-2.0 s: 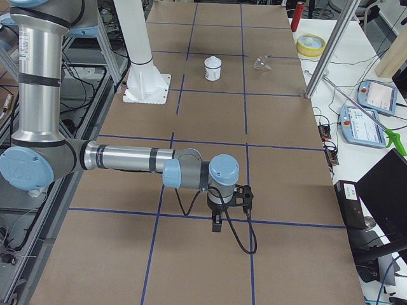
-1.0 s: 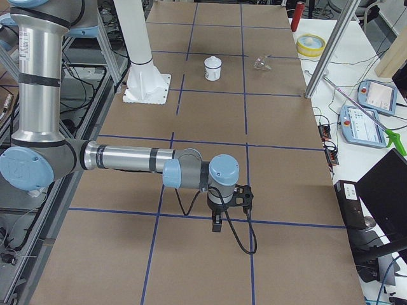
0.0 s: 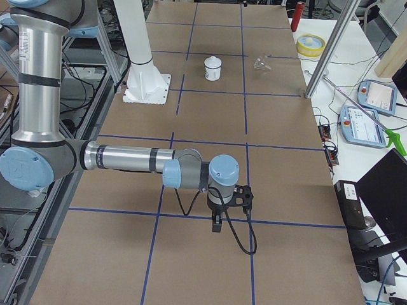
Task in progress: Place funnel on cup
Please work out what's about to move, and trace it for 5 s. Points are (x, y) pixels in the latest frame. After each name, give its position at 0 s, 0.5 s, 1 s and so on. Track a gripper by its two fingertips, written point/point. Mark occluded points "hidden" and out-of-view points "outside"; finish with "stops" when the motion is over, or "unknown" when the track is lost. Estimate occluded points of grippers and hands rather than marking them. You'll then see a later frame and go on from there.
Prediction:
robot's left gripper: (247, 5)/(244, 9) (235, 30)/(234, 34) (220, 48)/(221, 54) (215, 54)/(216, 61) (214, 55)/(216, 63) (214, 55)/(215, 63) (214, 58)/(215, 63) (214, 60)/(214, 62) (214, 58)/(215, 63) (211, 57)/(212, 64) (211, 57)/(211, 64)

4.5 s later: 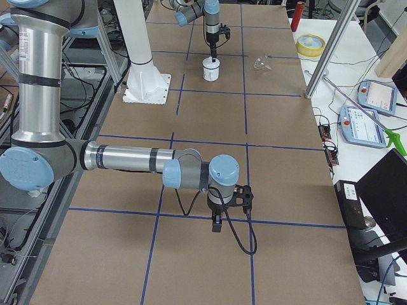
white lid with knob: (211, 62) (211, 62) (211, 62) (211, 55) (210, 44) (210, 40) (211, 48) (211, 57) stops
robot's left gripper: (211, 57)/(212, 64) (211, 57)/(211, 64) (211, 59)/(211, 63) (211, 59)/(212, 62) (212, 42)/(212, 44) (210, 36)/(209, 39) (212, 50)/(211, 53) (211, 54)/(211, 57) (211, 55)/(210, 57) (217, 49)/(216, 54) (232, 50)/(239, 50)

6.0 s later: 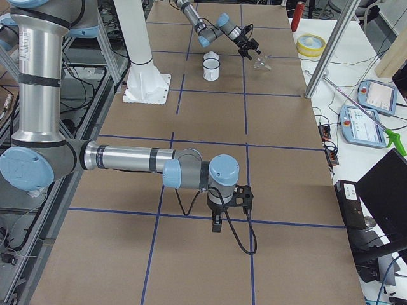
clear funnel: (261, 64) (261, 64) (263, 61) (265, 58) (267, 55) (247, 50) (226, 45) (210, 42) (209, 48) (209, 58) (209, 59)
robot's left gripper: (250, 61)/(258, 56) (258, 60)/(266, 55) (262, 60)/(268, 55) (265, 59)/(266, 58) (269, 52)/(269, 52) (259, 42)/(259, 42) (232, 38)/(232, 38) (213, 44)/(214, 44) (215, 52)/(215, 53) (215, 63)/(215, 63) (213, 66)/(214, 66)

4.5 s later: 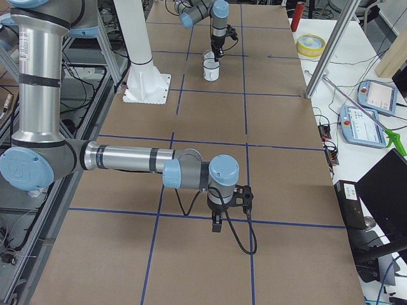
robot's left gripper: (215, 63)/(215, 63) (213, 66)/(214, 66) (213, 67)/(213, 67) (213, 67)/(214, 68) (212, 63)/(215, 69) (215, 44)/(217, 51) (229, 22)/(227, 28) outside/(232, 5) outside stops

